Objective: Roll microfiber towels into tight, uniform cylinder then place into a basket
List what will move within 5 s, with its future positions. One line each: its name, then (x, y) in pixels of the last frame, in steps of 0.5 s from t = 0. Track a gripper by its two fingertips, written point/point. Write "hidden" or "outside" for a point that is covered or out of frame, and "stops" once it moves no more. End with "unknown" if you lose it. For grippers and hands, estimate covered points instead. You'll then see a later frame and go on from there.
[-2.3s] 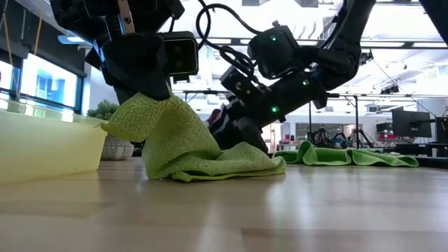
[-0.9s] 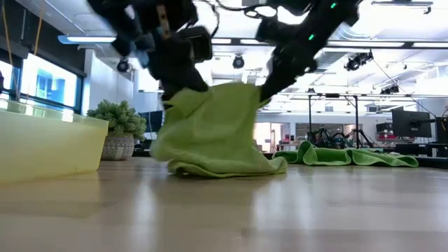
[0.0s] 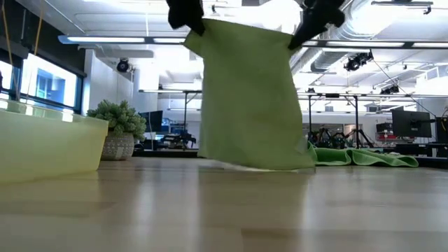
yellow-green microfiber towel: (249, 97) (247, 90) (244, 96) (237, 107) (251, 125) (281, 146) (272, 155) (267, 154) (265, 155) (263, 157) (260, 159)
robot's left gripper: (202, 32)/(202, 32) (213, 34)/(213, 34) (201, 44)/(201, 44) (192, 68)/(192, 68) (150, 102)/(150, 102) (196, 118)/(196, 118) (205, 133)/(205, 133) (196, 136)/(196, 136) (200, 142)/(200, 142) (201, 141)/(201, 141) (207, 140)/(207, 140)
robot's right gripper: (290, 47)/(290, 47) (299, 43)/(299, 43) (286, 44)/(286, 44) (301, 64)/(301, 64) (386, 87)/(386, 87) (388, 133)/(388, 133) (352, 143)/(352, 143) (339, 145)/(339, 145) (336, 147)/(336, 147) (332, 147)/(331, 147) (330, 148)/(325, 145)

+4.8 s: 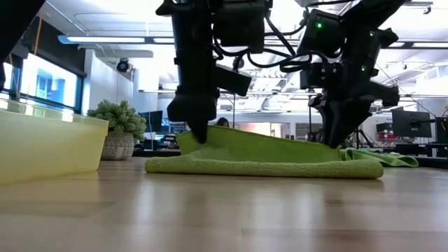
yellow-green microfiber towel: (260, 158) (259, 161) (259, 161) (260, 163) (261, 165) (261, 166) (261, 166) (262, 167) (265, 168) stops
robot's left gripper: (202, 140)/(202, 140) (206, 142)/(206, 142) (206, 144)/(206, 144) (199, 135)/(198, 141) (203, 132)/(204, 136) (210, 151)/(210, 155) (192, 154)/(193, 157) (160, 169)/(162, 171) (201, 142)/(203, 146) (189, 158)/(191, 163) (190, 133)/(192, 137)
robot's right gripper: (331, 147)/(326, 146) (326, 146)/(321, 145) (327, 159)/(323, 158) (335, 170)/(330, 168) stops

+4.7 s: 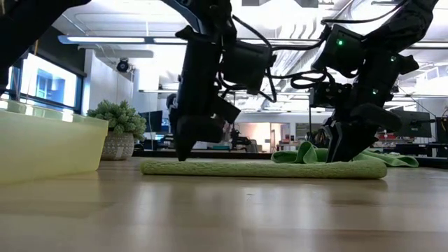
yellow-green microfiber towel: (265, 169) (266, 169) (266, 169) (266, 169) (266, 169) (254, 167) (242, 166) (239, 166) (234, 166) stops
robot's left gripper: (179, 154)/(180, 158) (191, 111)/(191, 113) (171, 19)/(171, 14) outside outside outside outside outside outside outside outside
robot's right gripper: (335, 170)/(331, 168) (340, 160)/(334, 159) (349, 164)/(337, 163) (255, 148)/(252, 147) (279, 158)/(268, 155) (249, 172)/(244, 169) (232, 137)/(233, 139) (294, 157)/(284, 155) (251, 167)/(249, 168) (244, 128)/(240, 128) (232, 120)/(231, 120)

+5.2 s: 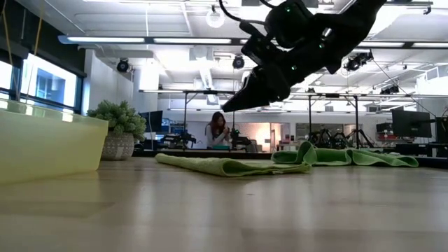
robot's left gripper: outside outside outside outside (195, 64)/(198, 64) (209, 132)/(214, 132) (190, 158)/(195, 159) (188, 163)/(192, 165) (203, 148)/(205, 150) (200, 135)/(197, 136) (198, 138)/(188, 147)
robot's right gripper: (223, 108)/(223, 107) (241, 131)/(239, 130) (250, 139)/(246, 137) (256, 161)/(251, 159) (246, 152)/(243, 151) (254, 143)/(249, 142) (281, 156)/(272, 156) (264, 146)/(257, 145) (274, 153)/(267, 152) (301, 136)/(292, 136) (314, 142)/(304, 143)

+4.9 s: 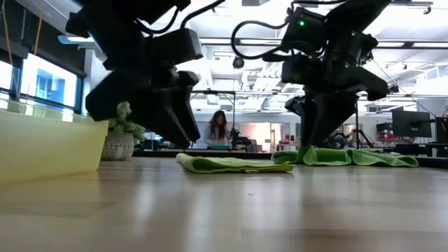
yellow-green microfiber towel: (233, 165) (233, 165) (234, 165) (234, 165) (235, 165) (236, 165) (234, 165) (229, 162) (221, 163) stops
robot's left gripper: (197, 139)/(188, 146) (202, 159)/(191, 171) (201, 167)/(196, 173) (197, 171)/(197, 172) (203, 168)/(202, 169) (204, 168)/(203, 168) (203, 167)/(203, 168) (216, 157)/(216, 156) (202, 153)/(203, 152) (184, 162)/(185, 162) (182, 164)/(183, 163)
robot's right gripper: (314, 144)/(306, 145) (315, 142)/(305, 143) (303, 163)/(292, 161) (353, 149)/(339, 149) (305, 133)/(297, 129) (298, 171)/(283, 162) (280, 170)/(277, 168) (288, 165)/(288, 165) (263, 144)/(263, 144) (260, 168)/(259, 168) (281, 146)/(276, 146)

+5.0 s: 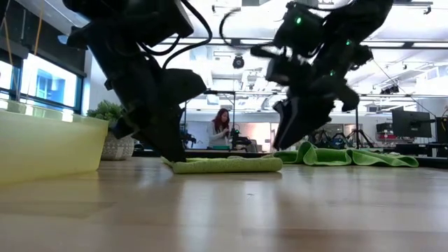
yellow-green microfiber towel: (221, 165) (221, 165) (221, 164) (221, 164) (223, 165) (242, 166) (236, 165) (230, 164) (229, 166) (225, 167) (223, 166)
robot's left gripper: (182, 164)/(183, 163) (183, 165)/(184, 165) (194, 152)/(196, 151) (196, 131)/(197, 131) (194, 166)/(195, 174) (190, 175)/(190, 174) (198, 161)/(199, 160) (190, 167)/(191, 166) (172, 168)/(173, 168) (157, 178)/(158, 178) (168, 160)/(169, 159)
robot's right gripper: (281, 146)/(276, 146) (273, 163)/(262, 157) (269, 171)/(263, 168) (267, 170)/(267, 170) (267, 170)/(267, 170) (291, 166)/(290, 167) (296, 158)/(296, 159) (287, 162)/(287, 163) (283, 166)/(283, 167) (279, 157)/(279, 157) (287, 152)/(287, 152)

